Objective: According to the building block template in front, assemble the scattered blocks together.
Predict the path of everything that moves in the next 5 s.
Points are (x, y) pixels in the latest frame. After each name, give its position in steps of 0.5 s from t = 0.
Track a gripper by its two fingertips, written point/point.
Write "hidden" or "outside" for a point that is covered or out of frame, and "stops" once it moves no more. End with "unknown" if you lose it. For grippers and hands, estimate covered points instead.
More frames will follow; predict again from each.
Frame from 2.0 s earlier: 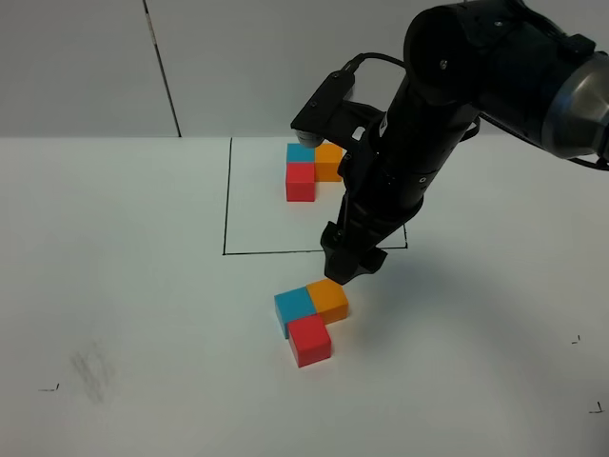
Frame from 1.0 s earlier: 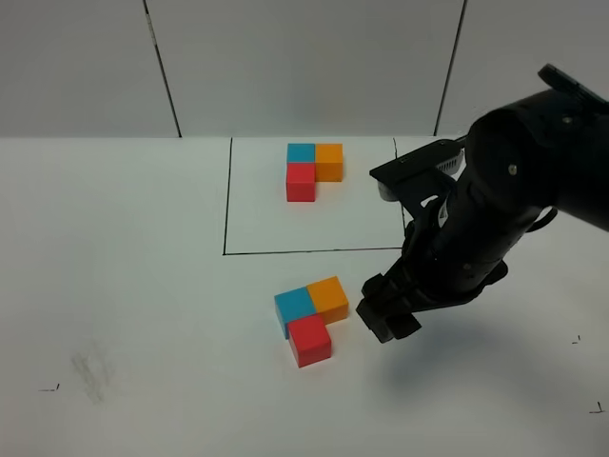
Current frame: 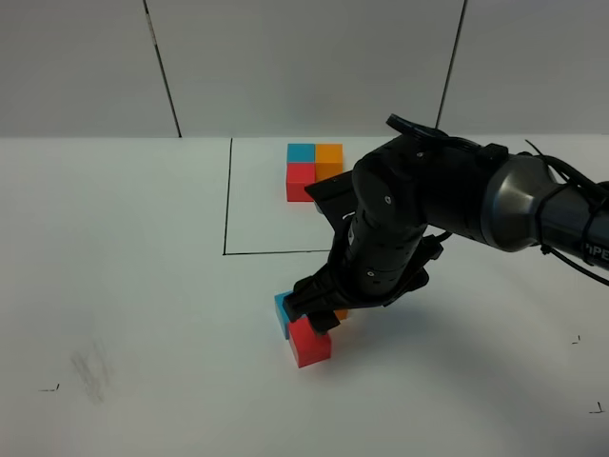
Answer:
red cube: (309, 340) (309, 340) (309, 340) (309, 340) (309, 340) (309, 340) (310, 340) (306, 341) (301, 342) (302, 338) (303, 329)
blue cube: (296, 312) hidden hidden hidden hidden (296, 312) hidden (289, 313) (279, 313) (281, 309) (281, 299)
black robot gripper: (324, 328)/(392, 298) (269, 362)/(343, 323) (274, 362)/(345, 322) (278, 356)/(346, 320) (280, 364)/(348, 327) (278, 368)/(345, 331) (273, 369)/(341, 333) (280, 368)/(333, 340) (287, 363)/(322, 346) (287, 358)/(323, 341) (286, 348)/(324, 332)

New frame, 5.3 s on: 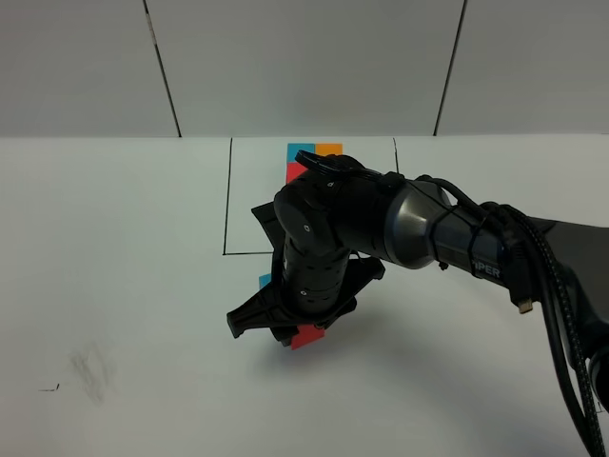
red cube: (303, 323) (323, 303) (330, 292) (339, 284) (355, 273) (366, 325) (348, 303) (346, 300) (331, 306) (319, 322) (317, 328)
blue cube: (281, 292) (299, 272) (304, 259) (315, 254) (333, 246) (350, 295) (333, 270) (334, 268) (321, 273) (308, 290) (307, 298)
black robot gripper: (285, 342)/(324, 327) (306, 323)/(344, 307) (312, 312)/(351, 295) (320, 303)/(361, 289) (334, 289)/(377, 280) (347, 341)/(389, 333) (330, 318)/(370, 315) (326, 315)/(367, 313) (312, 321)/(353, 321) (301, 337)/(341, 336) (299, 343)/(338, 341)

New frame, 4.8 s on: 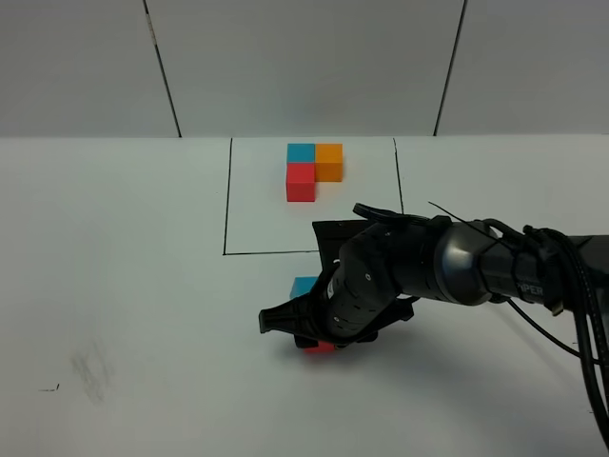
black robot gripper: (301, 344)/(340, 342) (295, 341)/(335, 338) (292, 339)/(332, 337) (291, 340)/(331, 336) (291, 342)/(331, 336) (273, 345)/(353, 325) (294, 358)/(373, 333) (323, 306)/(397, 284) outside outside outside

